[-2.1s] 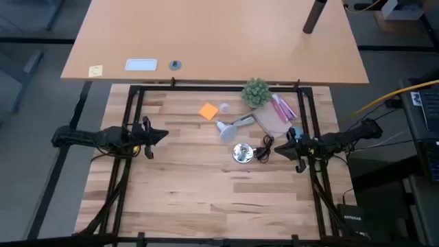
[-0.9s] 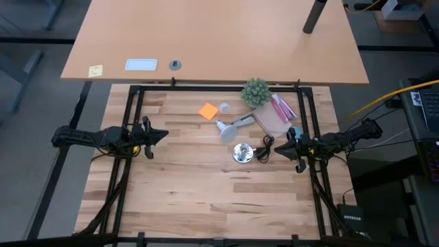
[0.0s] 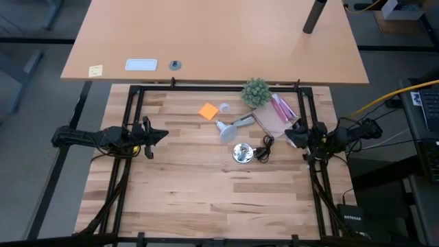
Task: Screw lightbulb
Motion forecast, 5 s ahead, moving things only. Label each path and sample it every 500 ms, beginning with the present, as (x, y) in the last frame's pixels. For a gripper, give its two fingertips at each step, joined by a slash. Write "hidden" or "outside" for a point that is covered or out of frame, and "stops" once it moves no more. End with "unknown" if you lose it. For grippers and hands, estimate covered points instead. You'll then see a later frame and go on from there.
silver lamp socket with black cord: (243, 153) (243, 153) (243, 153) (243, 153) (243, 153) (243, 153) (239, 156) (235, 158) (235, 157) (234, 156) (233, 160)
robot's right gripper: (285, 132)/(284, 131) (276, 132)/(276, 129) (250, 152)/(252, 143) (238, 156)/(239, 149) (244, 156)/(246, 149) (244, 157)/(246, 150) (238, 162)/(240, 155) (234, 170)/(235, 163) (235, 161)/(237, 155) (235, 159)/(237, 155) (235, 168)/(235, 168)

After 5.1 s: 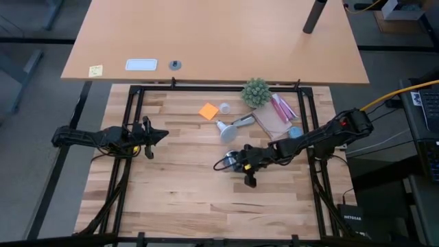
robot's left gripper: (168, 133)/(168, 133) (168, 133)/(168, 133) (168, 133)/(168, 133) (168, 133)/(168, 133) (168, 133)/(168, 133) (167, 130)/(167, 130) (162, 123)/(162, 124) (184, 115)/(184, 115) (208, 100)/(208, 100) (218, 106)/(218, 107) (221, 107)/(221, 107)
robot's right gripper: (234, 170)/(234, 170) (233, 169)/(233, 169) (231, 166)/(231, 165) (227, 164)/(227, 164) (232, 147)/(232, 147) (244, 131)/(244, 130) (261, 125)/(261, 125) (269, 123)/(269, 123) (277, 127)/(277, 127) (259, 146)/(259, 145) (255, 149)/(255, 149)

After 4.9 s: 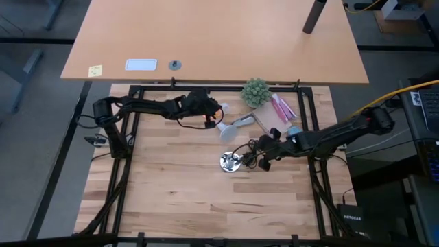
white lightbulb: (227, 132) (227, 132) (227, 132) (229, 131) (231, 131) (232, 130) (232, 128) (232, 125) (231, 131) (233, 141) (235, 147)
robot's left gripper: (221, 108)/(221, 108) (216, 104)/(217, 109) (219, 120)/(217, 128) (222, 125)/(220, 132) (228, 121)/(226, 128) (230, 126)/(228, 133) (231, 128)/(229, 133) (229, 122)/(229, 127) (221, 130)/(222, 136) (225, 147)/(226, 153) (226, 148)/(227, 155)
robot's right gripper: (256, 149)/(256, 149) (252, 149)/(252, 149) (252, 149)/(252, 149) (252, 150)/(252, 150) (252, 150)/(252, 150) (252, 150)/(252, 150) (252, 150)/(252, 150) (251, 147)/(252, 147) (252, 144)/(252, 144) (247, 144)/(247, 144) (243, 145)/(243, 145)

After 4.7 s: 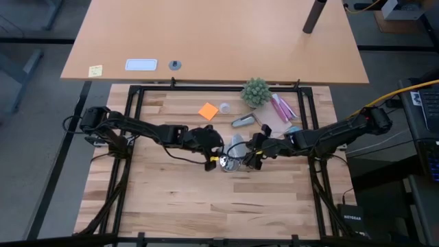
white lightbulb: (235, 145) (235, 148) (235, 149) (235, 150) (235, 151) (236, 152) stops
robot's left gripper: (225, 147)/(226, 154) (227, 150)/(228, 156) (233, 150)/(234, 156) stops

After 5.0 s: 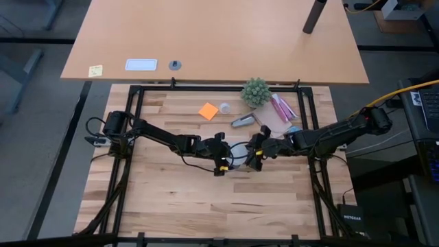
white lightbulb: (236, 154) (236, 154) (236, 154) (236, 155) (236, 156) (238, 157) (249, 169) (253, 181) (243, 186) (233, 191) (227, 192)
robot's left gripper: (234, 152)/(235, 159) (234, 152)/(234, 159) (234, 152)/(234, 159) (234, 152)/(234, 159) (234, 148)/(235, 159) (234, 148)/(235, 159) (236, 148)/(237, 158) (238, 148)/(239, 159) (240, 165)/(236, 175) (227, 181)/(219, 190) (224, 187)/(218, 196)
robot's right gripper: (244, 147)/(244, 146) (243, 146)/(243, 146) (242, 146)/(242, 146) (242, 146)/(242, 146) (242, 146)/(242, 146) (243, 144)/(243, 144) (242, 143)/(242, 143) (247, 144)/(247, 144) (255, 171)/(255, 171) (238, 192)/(238, 192) (235, 183)/(235, 183)

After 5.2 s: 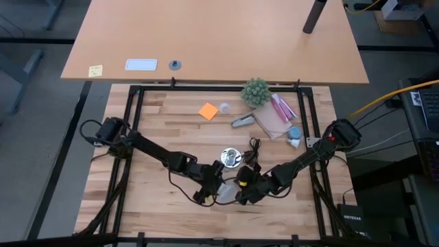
white lightbulb: (226, 191) (228, 191) (230, 188) (232, 183) (235, 174) (242, 155) (245, 155) (247, 155) stops
robot's left gripper: (225, 184)/(219, 194) (224, 182)/(219, 192) (222, 184)/(220, 190) (224, 180)/(223, 186) (227, 172)/(227, 178) (236, 153)/(236, 160) (238, 157)/(239, 163) (239, 155)/(240, 161) (241, 154)/(242, 160) (243, 155)/(244, 161) (243, 157)/(243, 163)
robot's right gripper: (234, 181)/(234, 181) (234, 182)/(234, 182) (236, 183)/(236, 183) (255, 176)/(255, 176) (279, 181)/(279, 181) (264, 178)/(264, 178) (259, 152)/(259, 152) (259, 152)/(259, 152) (263, 152)/(264, 152) (261, 149)/(261, 149) (259, 146)/(259, 146)

